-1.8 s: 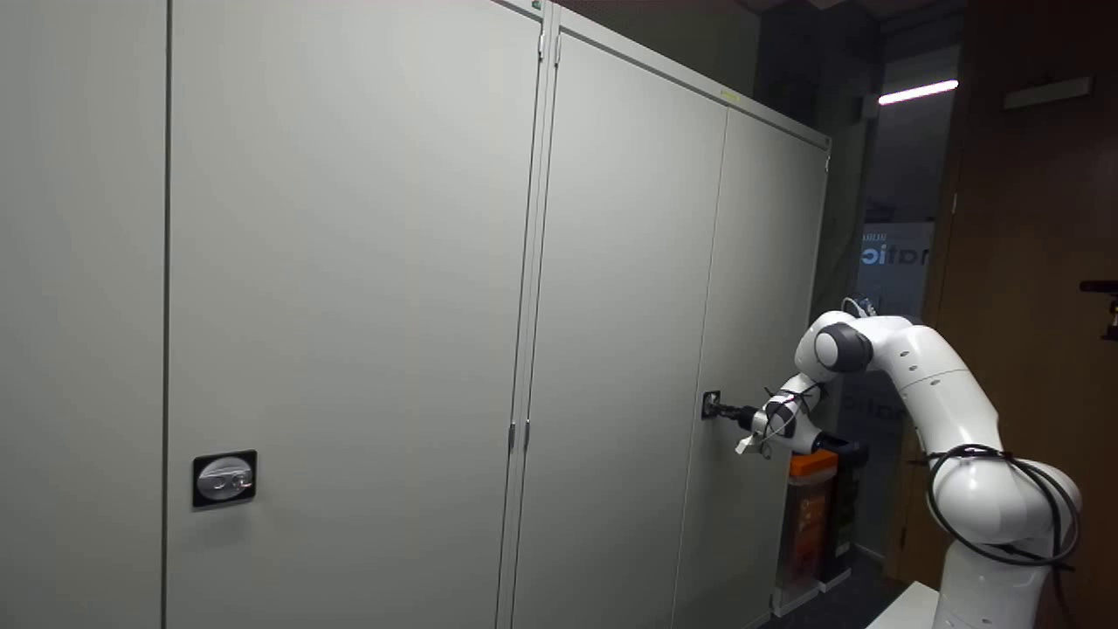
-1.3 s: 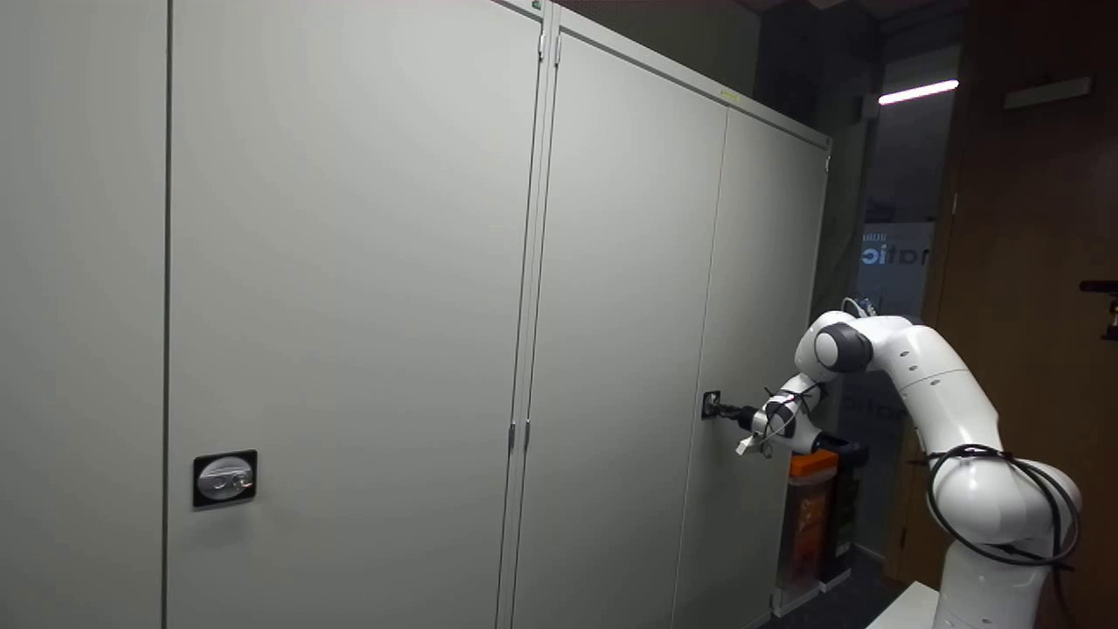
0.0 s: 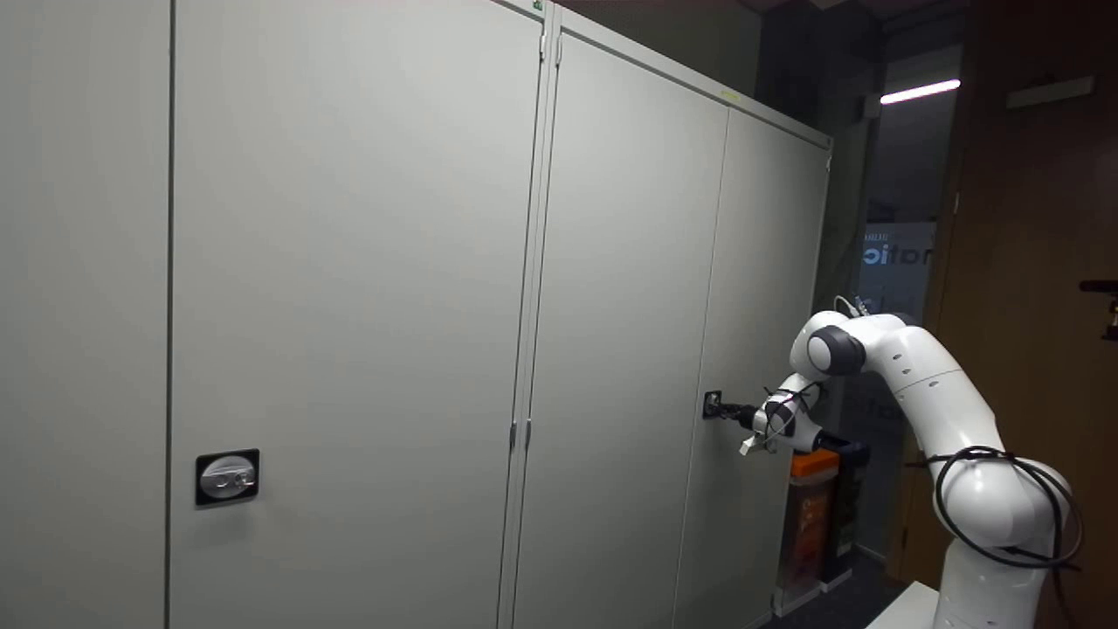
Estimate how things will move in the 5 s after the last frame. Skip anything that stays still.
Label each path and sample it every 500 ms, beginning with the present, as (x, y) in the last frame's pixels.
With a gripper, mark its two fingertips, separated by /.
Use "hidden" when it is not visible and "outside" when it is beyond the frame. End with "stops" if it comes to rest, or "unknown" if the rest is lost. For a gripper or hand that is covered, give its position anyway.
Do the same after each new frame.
gripper: (714, 405)/(708, 406) (714, 405)/(708, 406) (718, 403)/(709, 406) (728, 402)/(711, 405) (745, 404)/(727, 403) (751, 406)/(735, 400) (759, 399)/(746, 385) (772, 383)/(764, 360) (780, 363)/(776, 334) (783, 344)/(784, 313) (785, 335)/(788, 306)

